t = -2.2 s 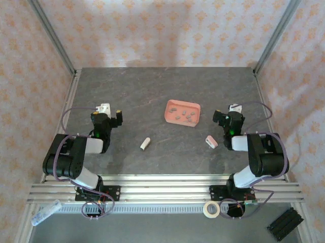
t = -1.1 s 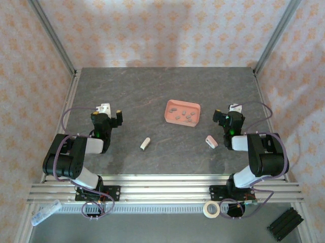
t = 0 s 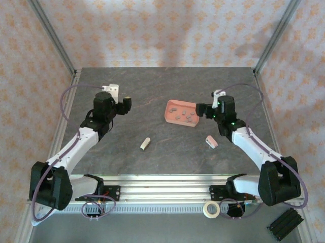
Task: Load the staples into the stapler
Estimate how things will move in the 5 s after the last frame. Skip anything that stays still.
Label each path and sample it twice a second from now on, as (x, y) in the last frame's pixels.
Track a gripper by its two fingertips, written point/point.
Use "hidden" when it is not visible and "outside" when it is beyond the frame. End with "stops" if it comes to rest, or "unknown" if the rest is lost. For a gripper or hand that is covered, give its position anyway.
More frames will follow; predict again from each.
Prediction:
white stapler: (145, 144) (145, 144) (145, 144) (145, 144) (145, 143) (144, 142) (144, 141) (152, 134) (154, 132) (156, 131) (158, 132)
robot's left gripper: (113, 97)/(127, 98) (134, 126)/(144, 129) (144, 133)/(152, 137) (147, 136)/(153, 139) (146, 138)/(151, 140) (147, 138)/(150, 140) (145, 133)/(148, 134) (150, 130)/(152, 131) (152, 126)/(154, 128) (155, 129)/(156, 131) (158, 128)/(159, 131)
robot's right gripper: (200, 105)/(217, 104) (186, 119)/(202, 119) (186, 121)/(202, 123) (185, 122)/(201, 124) (185, 122)/(201, 124) (185, 122)/(200, 125) (183, 124)/(196, 127) (175, 124)/(187, 126) (168, 123)/(179, 124) (166, 122)/(176, 124) (164, 127)/(173, 128)

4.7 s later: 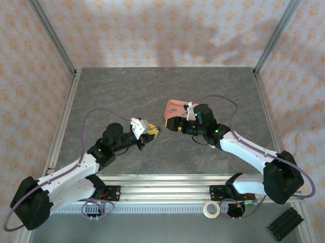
white stapler: (157, 132) (158, 133) (159, 133) (160, 134) (161, 134) (162, 134) (164, 135) (166, 136) hidden hidden hidden
robot's left gripper: (156, 128)/(157, 130) (158, 129)/(159, 131) (158, 131)/(160, 133) (160, 130)/(161, 133) (161, 130)/(162, 132) (161, 126)/(162, 129) (164, 129)/(164, 131) (165, 131)/(166, 134) (164, 125)/(167, 135) (136, 114)/(152, 122) (125, 123)/(143, 126)
robot's right gripper: (166, 123)/(176, 125) (165, 128)/(174, 129) (165, 129)/(173, 129) (164, 131)/(172, 131) (165, 131)/(175, 133) (168, 130)/(180, 129) (169, 141)/(173, 128) (163, 142)/(164, 130) (162, 138)/(162, 135) (167, 132)/(170, 131) (166, 134)/(169, 134)

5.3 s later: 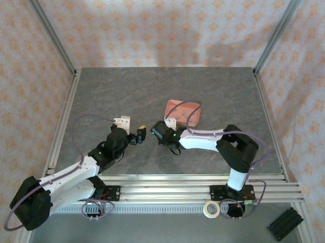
pink stapler: hidden hidden (212, 142) (211, 140) (210, 139) (209, 138) (189, 138) (181, 138) (176, 138) (175, 137) (177, 134)
robot's left gripper: (124, 124)/(142, 126) (124, 125)/(142, 128) (125, 126)/(143, 129) (131, 126)/(148, 131) (134, 125)/(151, 131) (135, 125)/(151, 131) (148, 122)/(163, 128) (158, 126)/(170, 131) (159, 127)/(170, 132) (157, 129)/(168, 134) (157, 130)/(168, 136)
robot's right gripper: (164, 136)/(167, 136) (162, 139)/(169, 139) (174, 128)/(186, 127) (208, 134)/(221, 130) (207, 140)/(215, 136) (207, 133)/(209, 132) (187, 131)/(189, 130) (173, 138)/(174, 135) (171, 136)/(171, 133) (172, 136)/(172, 133) (174, 131)/(175, 129)

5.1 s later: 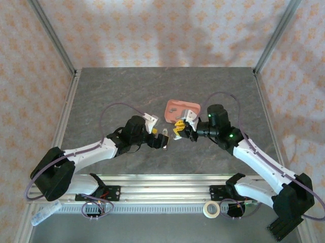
robot's left gripper: (157, 131)/(168, 138) (156, 129)/(167, 141) (164, 128)/(169, 144) (172, 131)/(174, 145) (179, 134)/(180, 143) (179, 134)/(180, 138) (172, 126)/(175, 129) (175, 125)/(179, 127) (180, 133)/(184, 134) (178, 139)/(182, 140) (176, 137)/(180, 137)
robot's right gripper: (175, 129)/(176, 126) (176, 128)/(177, 125) (174, 133)/(175, 130) (174, 134)/(174, 131) (174, 134)/(174, 131) (174, 130)/(174, 127) (175, 122)/(182, 114) (190, 108)/(201, 108) (201, 118)/(212, 124) (205, 123)/(216, 129) (206, 124)/(217, 131)

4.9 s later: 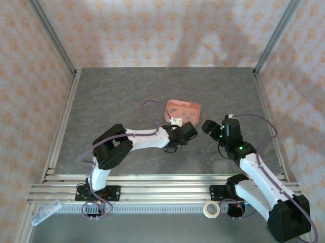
pink tray of staples: (182, 113) (182, 113) (182, 113) (182, 113) (182, 113) (182, 113) (185, 113) (199, 119) (207, 129) (209, 135) (209, 135)
grey staple strip: (184, 113) (184, 113) (184, 113) (184, 113) (184, 113) (184, 113) (186, 113) (201, 120) (209, 131) (211, 137) (211, 136)
robot's left gripper: (176, 137)/(179, 137) (176, 138)/(180, 138) (175, 137)/(183, 137) (174, 137)/(184, 137) (167, 124)/(180, 124) (138, 125)/(150, 122) (134, 123)/(146, 120) (136, 124)/(148, 121) (137, 124)/(150, 122) (139, 125)/(151, 122) (140, 125)/(152, 123)
robot's right gripper: (206, 124)/(217, 131) (206, 124)/(217, 131) (205, 125)/(216, 132) (203, 124)/(214, 131) (197, 118)/(208, 124) (193, 113)/(203, 117) (201, 115)/(210, 119) (215, 126)/(224, 130) (216, 144)/(226, 149) (216, 148)/(226, 153) (212, 130)/(218, 135)

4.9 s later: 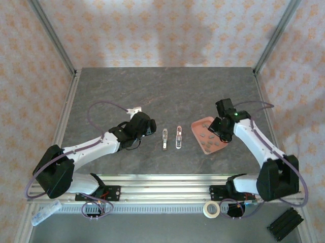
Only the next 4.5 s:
robot's left gripper: (140, 126)/(152, 123) (140, 126)/(152, 124) (142, 127)/(153, 124) (141, 126)/(153, 124) (141, 126)/(152, 123) (139, 123)/(150, 120) (134, 128)/(146, 127) (137, 131)/(149, 130) (139, 131)/(150, 130) (139, 133)/(150, 132)
robot's right gripper: (213, 130)/(220, 135) (212, 130)/(217, 135) (211, 133)/(215, 137) (212, 132)/(215, 135) (212, 130)/(214, 132) (205, 123)/(208, 125) (193, 132)/(196, 133) (185, 132)/(188, 133) (181, 130)/(184, 130) (177, 129)/(180, 128)

